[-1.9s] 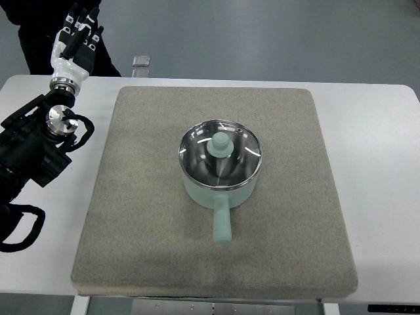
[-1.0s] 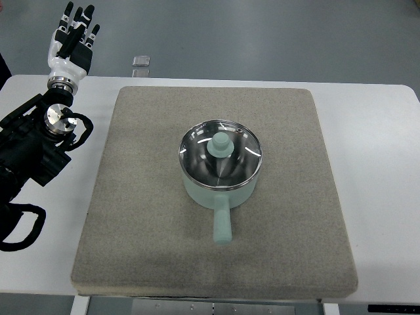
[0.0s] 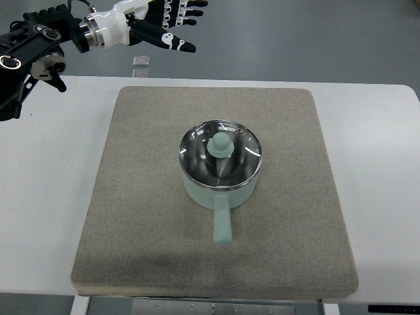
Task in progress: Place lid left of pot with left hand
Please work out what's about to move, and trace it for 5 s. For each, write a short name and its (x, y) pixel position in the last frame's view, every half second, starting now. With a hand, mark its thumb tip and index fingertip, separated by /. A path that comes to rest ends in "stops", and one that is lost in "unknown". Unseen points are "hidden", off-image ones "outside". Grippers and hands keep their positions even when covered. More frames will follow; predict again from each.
black and white five-fingered robot hand: (194, 49)/(207, 3) (211, 102)/(256, 53) (207, 124)/(267, 90) (192, 133)/(255, 115) (191, 140)/(253, 126) (191, 146)/(254, 134) (189, 148)/(252, 138) (190, 148)/(253, 138) (191, 149)/(254, 139) stops

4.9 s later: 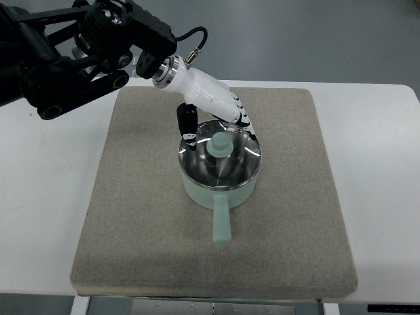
glass lid with mint green knob: (220, 154) (220, 154) (220, 154) (219, 154) (219, 154) (219, 153) (218, 152) (217, 148) (220, 146) (220, 136) (198, 115)
black and white five-fingered robot hand: (194, 150)/(255, 140) (195, 150)/(249, 143) (197, 151)/(244, 146) (204, 149)/(238, 147) (210, 147)/(234, 147) (210, 146)/(233, 147) (210, 144)/(233, 145) (211, 141)/(231, 141) (214, 137)/(234, 137) (213, 126)/(233, 125) (192, 106)/(210, 103)

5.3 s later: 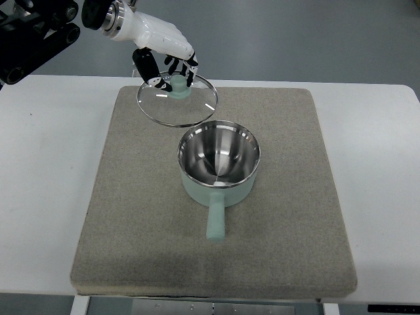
glass lid with mint green knob: (177, 98) (139, 100) (128, 122) (132, 136) (143, 135) (145, 138) (144, 138) (144, 142) stops
black and white five-fingered robot hand: (171, 90)/(188, 85) (132, 92)/(149, 87) (122, 115)/(138, 111) (127, 129)/(143, 125) (137, 128)/(153, 123) (138, 133)/(153, 127) (136, 133)/(151, 126) (134, 119)/(156, 105) (137, 90)/(162, 61) (146, 56)/(155, 17) (140, 38)/(130, 7)

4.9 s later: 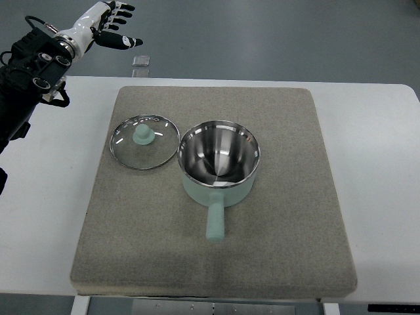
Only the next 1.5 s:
black and white five-fingered robot hand: (142, 43)/(135, 9) (132, 22)/(116, 0) (127, 16)/(104, 1) (116, 18)/(92, 10)

